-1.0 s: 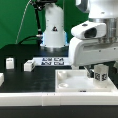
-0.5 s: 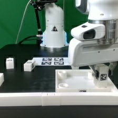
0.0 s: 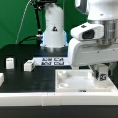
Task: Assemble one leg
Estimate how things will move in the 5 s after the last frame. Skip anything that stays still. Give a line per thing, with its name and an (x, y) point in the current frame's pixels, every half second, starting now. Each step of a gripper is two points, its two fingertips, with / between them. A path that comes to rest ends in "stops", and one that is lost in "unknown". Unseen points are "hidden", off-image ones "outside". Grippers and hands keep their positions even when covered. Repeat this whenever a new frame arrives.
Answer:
white table leg with markers: (101, 76) (101, 76) (101, 77) (101, 77) (101, 77) (101, 77) (101, 77) (101, 77) (99, 77) (96, 77) (95, 77)
white square tabletop: (81, 82) (81, 82) (81, 82) (81, 82) (81, 82) (81, 82) (81, 82) (81, 82) (79, 81) (78, 81) (77, 81)
gripper: (97, 77)/(106, 75) (96, 76)/(106, 77) (97, 75)/(105, 78) (95, 74)/(107, 79) (92, 74)/(113, 78) (92, 76)/(114, 76) (93, 77)/(113, 74) (98, 77)/(107, 75) (97, 77)/(107, 77) (92, 76)/(102, 78) (86, 75)/(103, 79)

